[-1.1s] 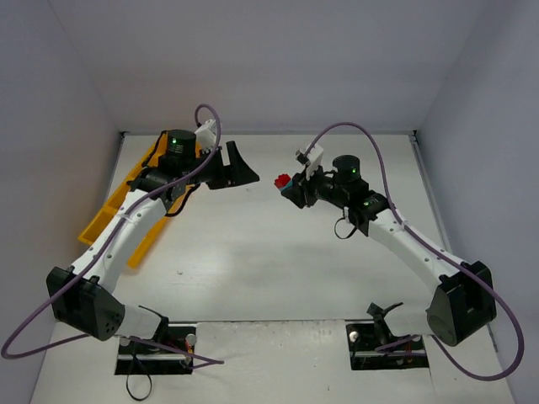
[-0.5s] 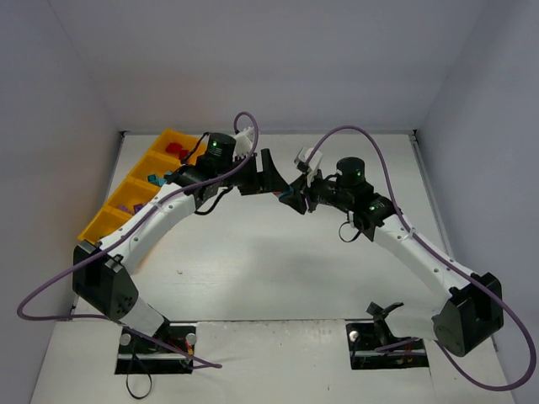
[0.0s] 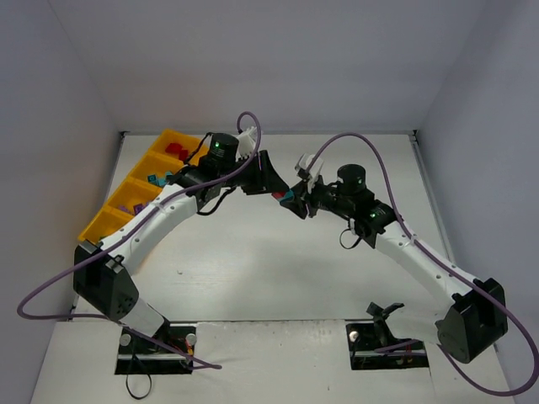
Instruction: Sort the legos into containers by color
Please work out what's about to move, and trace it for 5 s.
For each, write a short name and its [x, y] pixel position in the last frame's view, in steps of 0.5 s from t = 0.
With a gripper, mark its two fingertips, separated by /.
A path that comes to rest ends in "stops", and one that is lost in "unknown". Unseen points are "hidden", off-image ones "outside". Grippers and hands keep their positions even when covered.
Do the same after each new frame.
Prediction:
red lego brick: [279, 194] [222, 146] [191, 147] [193, 154] hidden [193, 154] [193, 154] [193, 154] [193, 154] [193, 154] hidden
teal lego brick: [286, 196] [290, 209] [290, 210] [290, 209] [289, 204] [291, 201] [291, 202] [292, 203] [291, 201] [280, 196] [210, 170]
lime green lego brick: hidden hidden hidden hidden hidden hidden hidden [297, 206] [297, 205] [296, 205] [299, 217]
robot's left gripper: [278, 188]/[286, 187] [222, 142]/[230, 140] [184, 141]/[192, 139] [177, 146]/[196, 143] [260, 167]/[276, 166] [276, 195]/[290, 196] [286, 202]/[294, 202] [287, 202]/[293, 202] [287, 199]/[293, 200] [277, 193]/[282, 193] [188, 168]/[196, 166]
robot's right gripper: [282, 201]/[287, 192] [288, 215]/[293, 207] [287, 215]/[293, 207] [287, 216]/[292, 208] [286, 208]/[291, 200] [287, 207]/[292, 198] [287, 208]/[292, 199] [285, 216]/[297, 194] [291, 210]/[297, 199] [292, 212]/[298, 203] [296, 222]/[302, 213]

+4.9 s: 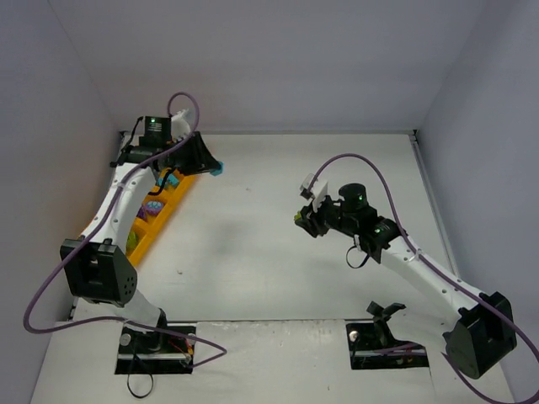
teal lego brick: [216, 168] [162, 179] [162, 181] hidden [163, 181] stops
lime green lego brick: [299, 217] [297, 220] [294, 209] [291, 204] [288, 205] [282, 205] hidden [117, 226] [115, 235] stops
robot's left gripper: [211, 170]/[218, 167] [149, 170]/[164, 166] [174, 160]/[195, 155] [263, 186]/[280, 186] [282, 202]/[297, 202] [290, 205]/[296, 205] [205, 190]/[213, 188] [111, 226]/[119, 220] [99, 233]/[118, 216] [124, 191]/[153, 177] [115, 207]/[150, 201]
robot's right gripper: [296, 221]/[302, 213] [294, 223]/[300, 215] [290, 216]/[295, 207] [286, 209]/[291, 200] [286, 210]/[290, 200] [286, 213]/[293, 199] [286, 210]/[304, 192] [286, 209]/[305, 193] [287, 209]/[308, 194] [311, 180]/[342, 177] [348, 174]/[384, 175]

